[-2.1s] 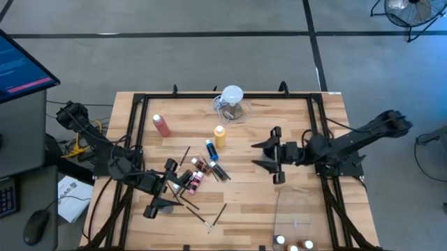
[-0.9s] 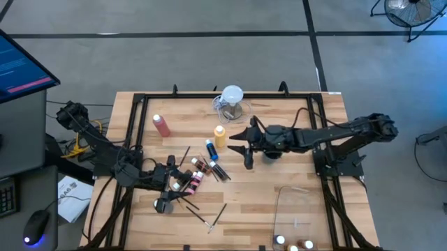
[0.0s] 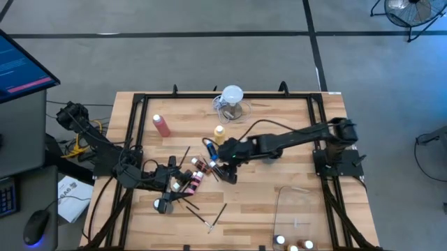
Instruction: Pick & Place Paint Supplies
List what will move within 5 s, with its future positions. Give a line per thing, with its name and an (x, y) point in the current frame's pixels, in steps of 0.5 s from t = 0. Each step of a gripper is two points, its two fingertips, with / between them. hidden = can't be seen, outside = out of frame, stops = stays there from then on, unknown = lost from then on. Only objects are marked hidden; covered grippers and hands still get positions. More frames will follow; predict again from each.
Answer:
black paint bottle with white cap: (219, 171) (219, 171) (219, 171) (219, 171) (219, 171) (220, 171) (221, 171) (221, 179) (218, 195) (214, 192) (208, 183)
robot's left gripper: (196, 181)/(194, 193) (196, 180)/(194, 193) (196, 182)/(193, 194) (192, 184)/(189, 197) (192, 184)/(189, 197) (192, 184)/(189, 197) (188, 183)/(184, 197) (191, 175)/(189, 189) (202, 189)/(197, 203) (209, 183)/(205, 197) (210, 178)/(206, 193)
robot's right gripper: (219, 167)/(220, 161) (222, 169)/(224, 165) (223, 175)/(226, 167) (223, 177)/(227, 167) (224, 175)/(227, 168) (225, 174)/(226, 170) (223, 172)/(224, 168) (224, 185)/(225, 179) (221, 202)/(222, 195) (217, 197)/(218, 191) (211, 189)/(212, 182)

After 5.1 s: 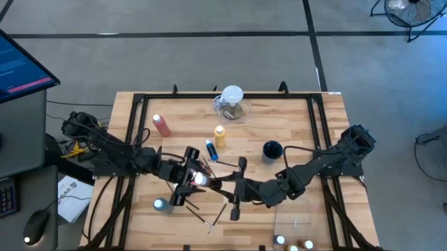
black paint bottle with white cap: (207, 181) (207, 181) (208, 181) (209, 181) (213, 181) (217, 181) (219, 181) (220, 180) (221, 180) (220, 183) (219, 188)
robot's left gripper: (211, 177)/(206, 191) (210, 178)/(207, 189) (210, 179)/(207, 187) (211, 181)/(209, 186) (215, 177)/(214, 182) (220, 180)/(218, 184) (222, 180)/(220, 184) (222, 179)/(221, 184) (223, 178)/(221, 182) (222, 181)/(220, 185) (221, 186)/(220, 190)
robot's right gripper: (211, 187)/(212, 180) (210, 184)/(211, 178) (209, 183)/(211, 175) (210, 188)/(212, 175) (216, 189)/(218, 176) (222, 179)/(224, 166) (221, 180)/(223, 167) (221, 179)/(222, 165) (228, 175)/(230, 162) (226, 176)/(228, 164) (233, 186)/(237, 173)

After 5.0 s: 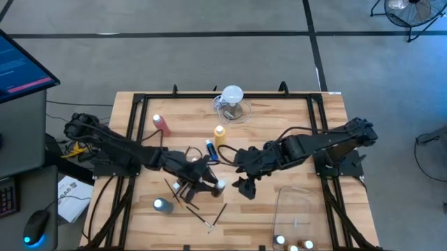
black paint bottle with white cap: (219, 188) (225, 192) (224, 193) (224, 193) (225, 192) (225, 192) (225, 191) (231, 192) hidden hidden (295, 219)
robot's left gripper: (221, 186)/(220, 190) (227, 191)/(226, 194) (226, 191)/(225, 195) (227, 190)/(225, 194) (227, 190)/(226, 194) (227, 191)/(226, 194) (227, 191)/(225, 195) (227, 187)/(224, 196) (216, 193)/(210, 205) (210, 190)/(203, 202) (206, 185)/(198, 198)
robot's right gripper: (233, 186)/(237, 173) (234, 190)/(237, 177) (229, 193)/(232, 180) (228, 194)/(230, 181) (225, 197)/(228, 183) (222, 195)/(225, 182) (224, 191)/(225, 186) (231, 192)/(233, 187) (249, 194)/(251, 188) (274, 204)/(278, 199) (289, 210)/(294, 207)

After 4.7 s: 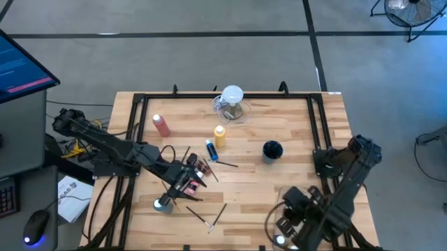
black paint bottle with white cap: (293, 217) (296, 220) (294, 223) (292, 227) (291, 229) hidden hidden hidden hidden hidden hidden
robot's left gripper: (207, 188)/(199, 201) (205, 182)/(198, 195) (205, 182)/(198, 195) (205, 183)/(198, 196) (206, 182)/(198, 195) (207, 178)/(200, 191) stops
robot's right gripper: (285, 208)/(289, 204) (286, 210)/(291, 207) (287, 203)/(291, 200) (282, 214)/(286, 211) (277, 222)/(281, 218) (277, 225)/(280, 221) (277, 229)/(281, 224) (277, 229)/(280, 225) (278, 230)/(281, 226) (278, 231)/(282, 225) (280, 234)/(285, 227)

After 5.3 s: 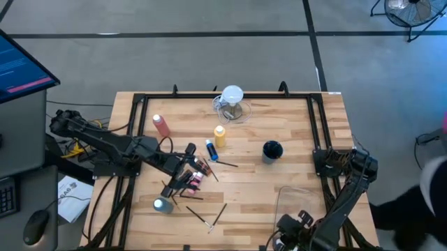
robot's left gripper: (208, 176)/(201, 189) (209, 174)/(202, 187) (209, 174)/(202, 187) (209, 174)/(202, 187) (209, 174)/(202, 187) (208, 175)/(202, 188) (206, 175)/(199, 187) (202, 184)/(194, 197) stops
robot's right gripper: (281, 234)/(284, 230) (281, 238)/(286, 232) (284, 235)/(284, 235) (285, 231)/(285, 230) (273, 212)/(273, 211) (255, 188)/(255, 188) (277, 194)/(277, 193) (306, 229)/(306, 229) (302, 233)/(302, 232) (299, 235)/(300, 234) (297, 234)/(298, 233)

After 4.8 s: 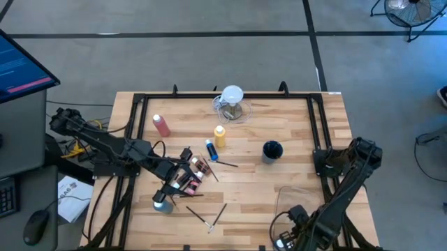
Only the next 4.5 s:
robot's left gripper: (201, 184)/(194, 197) (201, 183)/(193, 196) (202, 181)/(195, 194) (206, 171)/(201, 184) (210, 142)/(211, 156) (204, 140)/(205, 151) (199, 147)/(200, 157) (204, 154)/(203, 165) (204, 153)/(204, 164) (203, 164)/(203, 172)
robot's right gripper: (300, 235)/(301, 235) (278, 217)/(278, 216) (259, 169)/(260, 168) (240, 167)/(240, 165) (231, 157)/(231, 156) (226, 152)/(227, 151) (227, 149)/(227, 147) (227, 153)/(227, 152) stops

